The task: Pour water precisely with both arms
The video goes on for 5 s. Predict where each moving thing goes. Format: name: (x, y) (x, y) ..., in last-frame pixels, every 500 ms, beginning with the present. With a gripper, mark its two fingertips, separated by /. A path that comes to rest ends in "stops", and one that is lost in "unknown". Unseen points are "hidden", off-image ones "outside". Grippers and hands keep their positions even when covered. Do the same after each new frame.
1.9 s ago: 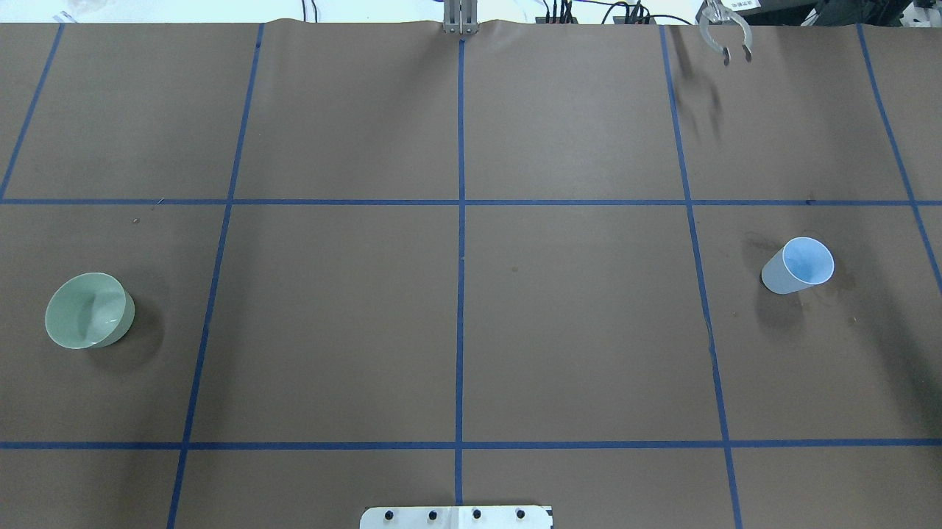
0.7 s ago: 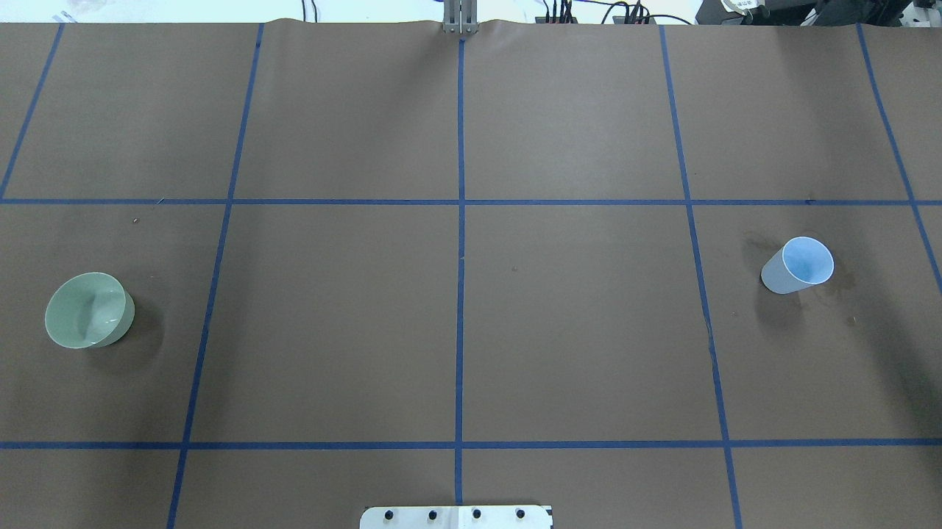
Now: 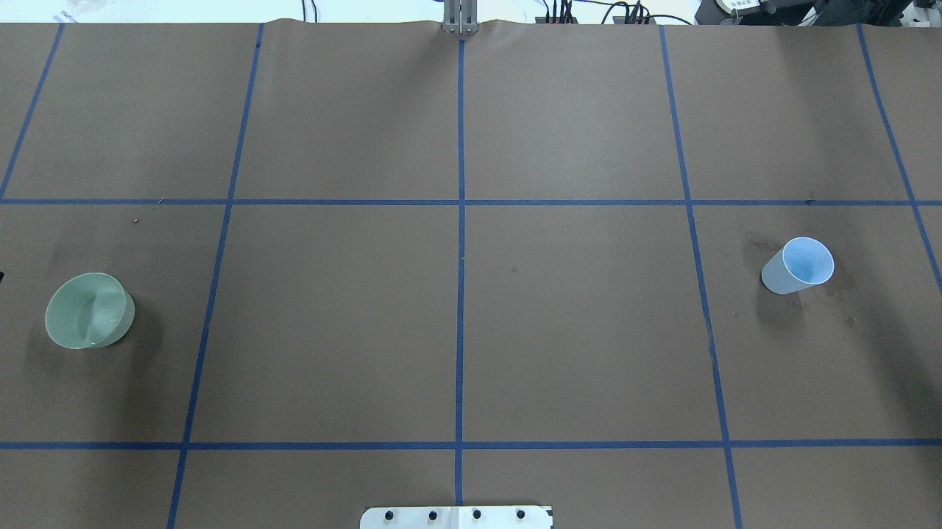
pale green bowl: (90, 310) (90, 310) (91, 309) (108, 292) (239, 274) (375, 266) (463, 282) (468, 291) stops
robot's left gripper: outside (9, 282)/(59, 285) (42, 291)/(85, 295) (73, 294)/(76, 294) (173, 264)/(175, 263) (349, 279)/(350, 278) (428, 294)/(430, 293) (424, 299)/(444, 294) (380, 282)/(435, 266) (320, 281)/(375, 263) (312, 276)/(368, 257)
robot's right gripper: outside outside outside outside outside outside outside outside (936, 228)/outside (872, 254)/(911, 234) (818, 274)/(853, 252)

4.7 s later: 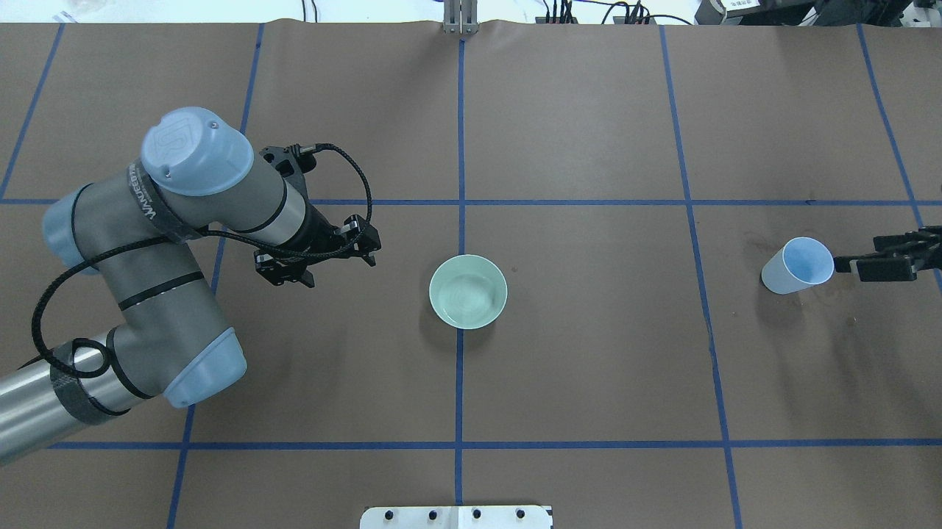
light blue cup: (798, 266) (798, 266) (798, 266) (798, 266) (798, 266) (797, 265) (779, 253) (726, 229) (638, 211) (529, 232) (504, 256)
robot's left gripper: (315, 279)/(370, 261) (312, 275)/(367, 256) (310, 276)/(365, 257) (310, 276)/(365, 257) (309, 276)/(364, 257) (307, 275)/(362, 255) (304, 274)/(360, 254) (259, 250)/(315, 232) (188, 232)/(244, 220) (171, 226)/(227, 216) (167, 225)/(223, 216)
robot's right gripper: (840, 263)/(877, 244) (824, 283)/(858, 254) (823, 293)/(854, 260) (805, 297)/(837, 265) (780, 287)/(812, 256) (772, 285)/(803, 255) (766, 276)/(791, 252) (707, 234)/(737, 211) (613, 231)/(648, 206) (515, 261)/(552, 234) (492, 285)/(525, 256)

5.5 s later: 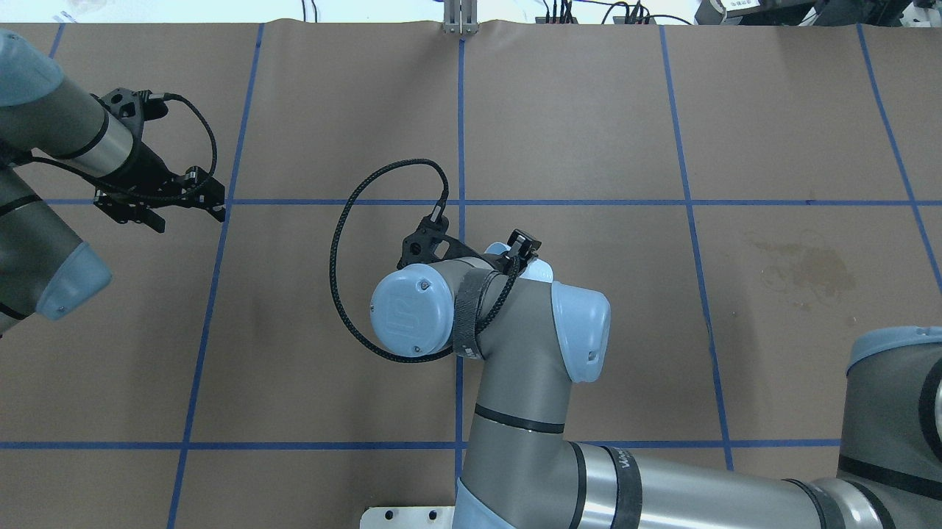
light blue cup: (518, 266) (515, 270) (512, 274) (509, 278) (510, 275) (514, 276) (517, 274) (575, 247) (679, 207) (798, 198) (831, 208)
robot's left gripper: (166, 226)/(222, 217) (165, 227)/(220, 218) (164, 229)/(219, 219) (162, 230)/(218, 220) (162, 230)/(218, 220) (164, 229)/(219, 219) (167, 219)/(222, 209) (173, 215)/(229, 202) stops
robot's right gripper: (505, 292)/(529, 256) (512, 300)/(530, 261) (509, 297)/(519, 255) (507, 296)/(512, 253) (509, 294)/(510, 250) (513, 295)/(514, 251) (510, 295)/(523, 255) (550, 265)/(584, 235) (658, 221)/(698, 202) (780, 213)/(822, 202) (813, 204)/(853, 202)

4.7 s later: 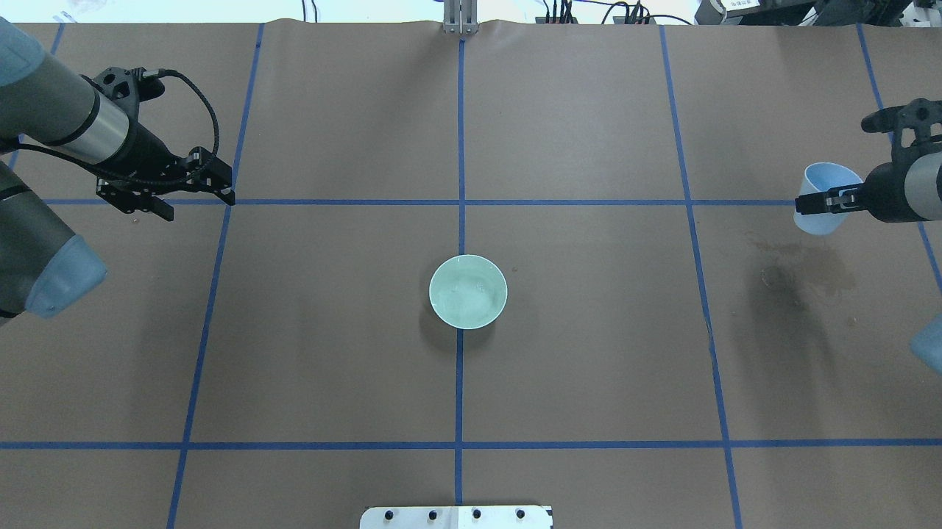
light blue cup: (829, 198) (833, 216) (834, 244) (840, 264) (843, 273) stops
robot's left gripper: (175, 214)/(231, 201) (177, 214)/(234, 200) (177, 214)/(233, 200) (177, 214)/(234, 200) (177, 214)/(234, 200) (177, 214)/(233, 200) (176, 214)/(232, 200) (243, 240)/(299, 227) (347, 284)/(404, 273) (392, 305)/(447, 295) (401, 306)/(453, 297)
robot's right gripper: (799, 207)/(841, 201) (809, 218)/(847, 215) (804, 261)/(841, 255) (814, 275)/(852, 269) (815, 278)/(862, 271) (815, 279)/(865, 270) (829, 275)/(878, 266) (845, 250)/(894, 242) (874, 207)/(924, 198) (913, 175)/outside (917, 176)/outside

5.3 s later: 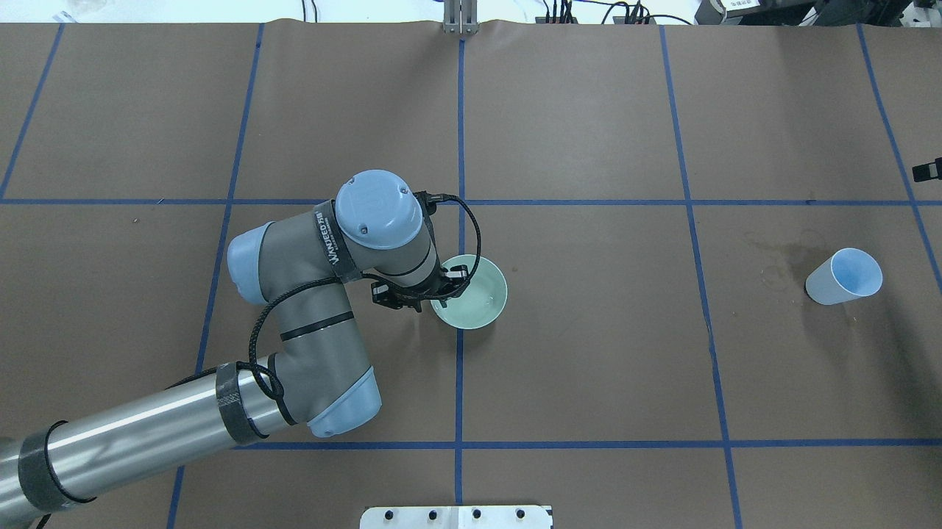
pale green bowl: (468, 291) (419, 274) (343, 253) (171, 271) (87, 268) (75, 276) stops
robot's left gripper: (414, 305)/(447, 299) (430, 283)/(432, 283) (307, 259)/(308, 259) (125, 269)/(126, 269) (48, 269)/(50, 269) (36, 277)/(37, 277) (18, 264)/(56, 264) outside outside outside outside
robot's right gripper: (917, 176)/outside (916, 174)/outside (917, 173)/outside (917, 172)/outside (915, 171)/outside (916, 171)/outside (915, 162)/outside (917, 167)/outside (928, 190)/outside outside outside

